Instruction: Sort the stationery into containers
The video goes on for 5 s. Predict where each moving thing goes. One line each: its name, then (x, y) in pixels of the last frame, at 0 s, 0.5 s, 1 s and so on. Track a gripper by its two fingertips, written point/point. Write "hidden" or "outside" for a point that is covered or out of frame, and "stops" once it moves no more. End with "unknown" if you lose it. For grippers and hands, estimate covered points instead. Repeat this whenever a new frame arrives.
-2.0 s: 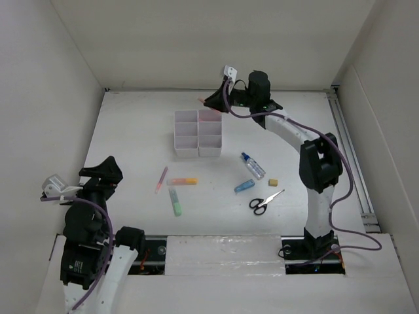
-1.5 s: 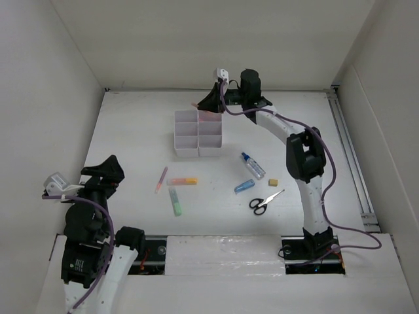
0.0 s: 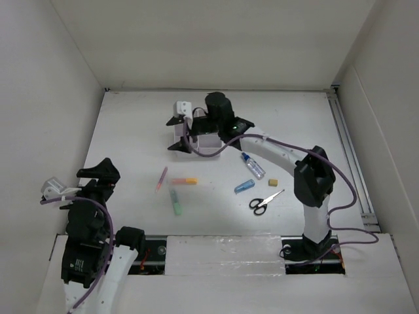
purple and pink pen: (161, 179) (161, 179) (161, 179) (160, 178) (158, 178) (154, 175) (147, 149) (184, 104) (200, 104) (208, 108) (209, 119)
robot's left gripper: (93, 178)/(106, 158) (80, 194)/(87, 171) (84, 187)/(93, 166) (84, 185)/(94, 164) (84, 185)/(94, 164) (84, 185)/(94, 164) (84, 185)/(94, 164) (86, 184)/(96, 163) (88, 182)/(100, 162) stops
robot's right gripper: (169, 147)/(168, 124) (168, 177)/(164, 160) (161, 181)/(157, 166) (161, 180)/(159, 171) (160, 179)/(158, 172) (158, 177)/(158, 176) (152, 165)/(152, 164) (187, 104)/(187, 103) (200, 105)/(201, 104) (207, 110)/(207, 109) (206, 112)/(209, 106)

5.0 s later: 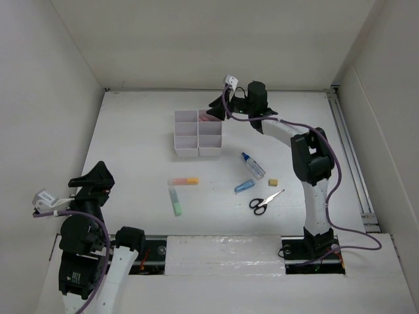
orange highlighter: (183, 181) (183, 181) (183, 181) (183, 181) (183, 181) (184, 173) (185, 161) (178, 126) (176, 113) (179, 109) (181, 108)
robot's left gripper: (88, 180)/(101, 161) (89, 180)/(101, 161) (105, 165)/(124, 150) (116, 160)/(138, 147) (116, 160)/(138, 147) (116, 160)/(137, 148) (115, 160)/(136, 148) (115, 161)/(136, 148) (116, 160)/(137, 148) stops
robot's right gripper: (206, 112)/(209, 106) (198, 127)/(207, 109) (183, 174)/(186, 159) (182, 185)/(184, 169) (181, 187)/(183, 176) (187, 188)/(188, 183) (185, 168)/(186, 163) (173, 125)/(175, 120) (171, 113)/(172, 108) (177, 106)/(179, 102) (179, 110)/(181, 105)

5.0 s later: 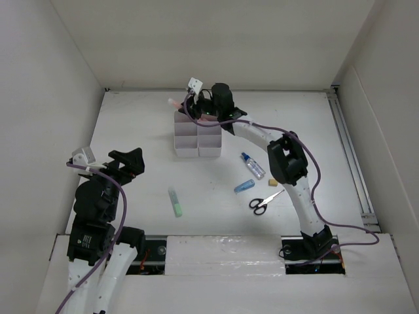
orange highlighter: (181, 108) (184, 114) (187, 122) hidden (186, 120) stops
green highlighter: (175, 201) (175, 201) (175, 201) (175, 201) hidden hidden hidden (181, 113) (182, 116) (180, 115) (181, 112)
robot's left gripper: (118, 159)/(139, 148) (117, 159)/(139, 148) (116, 159)/(138, 148) (106, 167)/(125, 151) (106, 167)/(125, 151) (106, 167)/(125, 151) (110, 164)/(131, 150) (115, 161)/(136, 149) stops
robot's right gripper: (179, 110)/(181, 105) (181, 117)/(185, 108) (173, 123)/(181, 100) (163, 200)/(181, 185) (171, 207)/(189, 196) (175, 200)/(180, 197) (182, 137)/(185, 133) (174, 111)/(174, 105) (181, 120)/(181, 116) (181, 115)/(182, 111) (181, 115)/(182, 110)

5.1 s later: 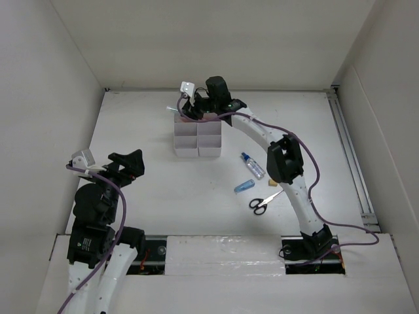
clear bottle with blue cap: (253, 166) (253, 166) (253, 166) (253, 166) (253, 166) (246, 150) (236, 121) (220, 109) (212, 120) (215, 112) (211, 115)
robot's left gripper: (118, 160)/(139, 149) (118, 159)/(140, 149) (118, 159)/(140, 149) (120, 159)/(141, 149) (120, 159)/(142, 148) (121, 158)/(143, 148) (123, 157)/(145, 148) (127, 157)/(149, 147) stops
robot's right gripper: (181, 115)/(182, 110) (179, 121)/(182, 106) (205, 113)/(223, 98) (243, 145)/(262, 140) (241, 163)/(255, 159) (245, 163)/(252, 162) (242, 135)/(249, 133) (205, 96)/(205, 90) (206, 119)/(204, 115) (209, 113)/(207, 108) (206, 115)/(204, 109)

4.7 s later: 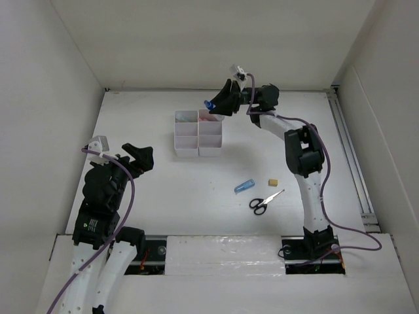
clear bottle with blue cap: (214, 111) (210, 118) (208, 119) (208, 121) (210, 124) (211, 129) stops
robot's left gripper: (128, 156)/(151, 147) (129, 156)/(151, 147) (129, 156)/(151, 147) (129, 156)/(151, 148) (129, 156)/(151, 148) (128, 156)/(151, 148) (128, 156)/(150, 148) (143, 152)/(164, 150) (192, 151)/(209, 153) (222, 172)/(243, 183) (230, 178)/(248, 192)
robot's right gripper: (209, 111)/(207, 105) (203, 118)/(201, 112) (202, 120)/(200, 115) (202, 122)/(200, 117) (205, 126)/(204, 121) (207, 131)/(203, 117) (210, 129)/(208, 114) (234, 114)/(257, 112) (298, 126)/(319, 134) (298, 140)/(321, 145) (307, 145)/(329, 148)

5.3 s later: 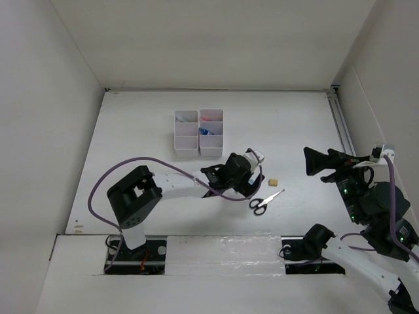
light blue cutter: (244, 186) hidden hidden hidden hidden (165, 110) (175, 118) (183, 122) (187, 122) stops
robot's left gripper: (237, 173)/(254, 188) (240, 180)/(254, 193) (245, 183)/(251, 188) (239, 180)/(242, 182) (196, 114)/(200, 113) (168, 110)/(171, 108) (174, 116)/(177, 115) (182, 120)/(185, 120) (186, 119)/(189, 120) stops
robot's right gripper: (306, 146)/(329, 148) (308, 148)/(331, 149) (312, 149)/(334, 150) (311, 149)/(333, 150) (305, 148)/(327, 147) (295, 152)/(316, 148) (294, 155)/(314, 150) (290, 157)/(310, 152) (285, 156)/(306, 151) (278, 157)/(298, 150) (273, 158)/(294, 150)

